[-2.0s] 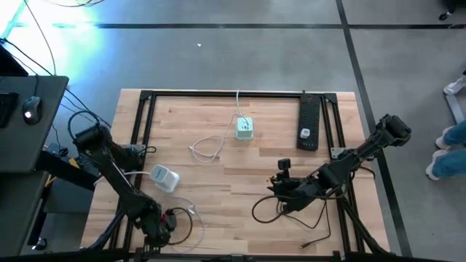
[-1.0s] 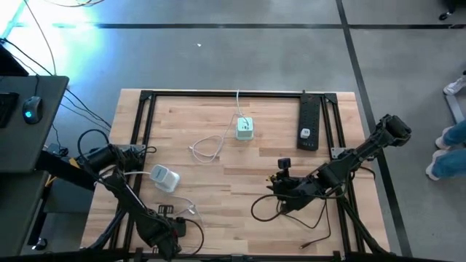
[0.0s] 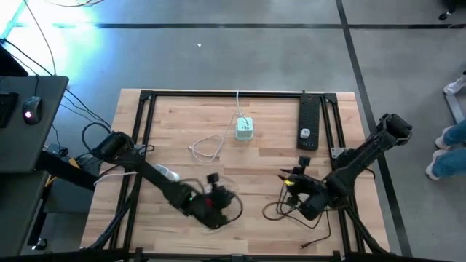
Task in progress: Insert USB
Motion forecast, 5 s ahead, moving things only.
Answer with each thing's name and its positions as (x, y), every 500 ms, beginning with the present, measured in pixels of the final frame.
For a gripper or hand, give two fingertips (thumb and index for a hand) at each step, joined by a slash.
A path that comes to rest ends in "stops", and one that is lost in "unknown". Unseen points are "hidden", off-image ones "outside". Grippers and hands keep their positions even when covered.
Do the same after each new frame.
white USB cable: (217, 204) (256, 194) (258, 186) (257, 186) (257, 186) (257, 186) (256, 190) (255, 198) stops
robot's left gripper: (235, 193)/(235, 193) (249, 170)/(249, 170) (243, 164)/(243, 164) (243, 162)/(243, 162) (243, 160)/(243, 160) (243, 163)/(244, 165) (231, 158)/(233, 162) (243, 174)/(242, 177) (254, 181)/(252, 184) (259, 188)/(256, 188) (259, 193)/(256, 192)
robot's right gripper: (278, 174)/(280, 169) (280, 177)/(282, 173) (264, 187)/(264, 182) (246, 170)/(249, 163) (238, 167)/(239, 161) (240, 170)/(240, 170) (251, 187)/(251, 187) (259, 198)/(259, 198) (257, 195)/(257, 195) stops

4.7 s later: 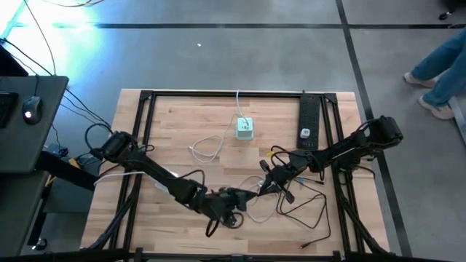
robot's left gripper: (257, 193)/(252, 192) (259, 194)/(256, 193) (261, 190)/(258, 190) (259, 190)/(259, 190) (253, 185)/(253, 185) (244, 181)/(244, 181) (232, 171)/(232, 171) (233, 174)/(233, 174) (233, 173)/(233, 173) (233, 171)/(233, 173) (232, 167)/(233, 172)
robot's right gripper: (257, 195)/(257, 195) (257, 195)/(257, 195) (257, 195)/(257, 195) (257, 195)/(257, 195) (255, 190)/(255, 189) (255, 186)/(254, 181) (240, 173)/(240, 166) (233, 179)/(233, 170) (233, 175)/(233, 174) (233, 168)/(233, 168) (233, 165)/(233, 165)

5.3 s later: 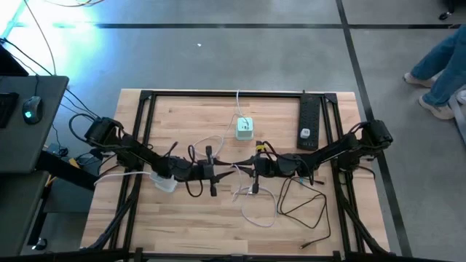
white USB cable: (253, 199) (253, 199) (253, 196) (253, 193) (255, 193) (256, 193) (257, 192) (262, 189) (268, 179) (270, 174) (270, 171)
human hand: outside outside outside outside outside outside (435, 52)/(438, 56) (430, 63)/(433, 67) (433, 67)/(437, 70) stops
robot's left gripper: (234, 166)/(235, 171) (236, 168)/(236, 168) (228, 158)/(228, 158) (231, 154)/(231, 154) (233, 153)/(233, 153) (232, 153)/(232, 153) (234, 156)/(235, 158) (233, 156)/(236, 161) (229, 167)/(231, 172) (229, 172)/(231, 178) (229, 174)/(230, 179)
robot's right gripper: (233, 165)/(233, 165) (233, 166)/(233, 166) (234, 162)/(235, 160) (231, 160)/(234, 150) (231, 159)/(234, 151) (232, 155)/(233, 153) (238, 156)/(238, 156) (267, 151)/(267, 151) (303, 144)/(303, 144) (307, 138)/(307, 138) (307, 131)/(307, 131)

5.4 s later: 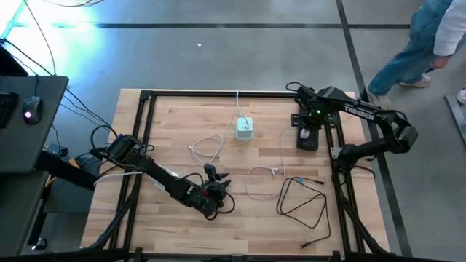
black USB cable: (304, 207) (304, 207) (304, 207) (304, 207) (304, 207) (304, 207) (304, 207) (303, 208) (296, 205) (279, 207) (261, 230)
robot's left gripper: (229, 174)/(230, 179) (229, 174)/(230, 179) (229, 174)/(231, 179) (229, 174)/(231, 179) (229, 174)/(231, 179) (230, 174)/(231, 179) (231, 173)/(232, 179) (231, 173)/(232, 178) (232, 174)/(233, 179) (224, 160)/(226, 164) (239, 188)/(240, 190)
robot's right gripper: (307, 131)/(307, 131) (307, 132)/(307, 132) (310, 133)/(310, 133) (310, 134)/(310, 134) (306, 128)/(314, 126) (315, 129)/(323, 125) (304, 180)/(309, 172) (305, 185)/(308, 178) (300, 179)/(300, 179) (276, 175)/(276, 175) (249, 211)/(249, 211)

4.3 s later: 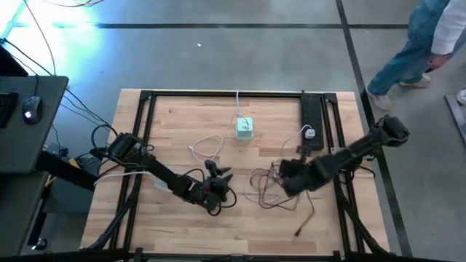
black USB cable: (286, 198) (268, 221) (258, 233) (255, 237) (255, 237) (256, 238) (256, 235) (256, 232) stops
human hand: (428, 65)/(432, 68) (430, 66)/(433, 69) (431, 66)/(434, 69) (432, 66)/(435, 69) (435, 64)/(439, 67) (447, 58)/(450, 61) (462, 49)/(464, 53) outside outside outside outside
robot's left gripper: (231, 169)/(232, 174) (231, 171)/(232, 173) (241, 203)/(241, 205) (242, 217)/(240, 222) (237, 227)/(234, 233) (236, 227)/(233, 232) (236, 216)/(234, 221) (235, 215)/(233, 220) (232, 214)/(230, 219) (231, 202)/(230, 208) (232, 199)/(231, 205)
robot's right gripper: (288, 167)/(288, 167) (260, 190)/(260, 190) (243, 226)/(243, 226) (238, 226)/(238, 226) (240, 228)/(240, 228) (243, 220)/(243, 220) (254, 186)/(254, 186) (252, 197)/(252, 193) (245, 210)/(242, 199) (243, 210)/(242, 200) (243, 202)/(243, 202)

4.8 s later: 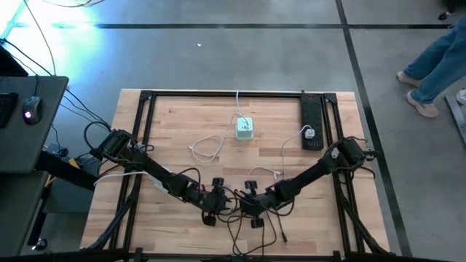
black USB cable: (255, 230) (253, 229) (252, 229) (251, 229) (254, 229) (256, 228) (254, 227) (249, 226) (250, 226) (246, 223) (246, 223)
robot's left gripper: (231, 202)/(230, 208) (235, 199)/(235, 205) (236, 193)/(237, 198) (235, 192)/(235, 197) (234, 196)/(234, 199) (232, 195)/(233, 200) (232, 193)/(232, 198) (229, 198)/(229, 203) (230, 195)/(230, 201) (230, 192)/(230, 198) (232, 189)/(232, 194)
robot's right gripper: (243, 206)/(243, 205) (245, 198)/(245, 198) (244, 197)/(244, 197) (242, 198)/(242, 198) (241, 199)/(241, 199) (239, 205)/(238, 199) (237, 204)/(235, 198) (237, 196)/(237, 196) stops

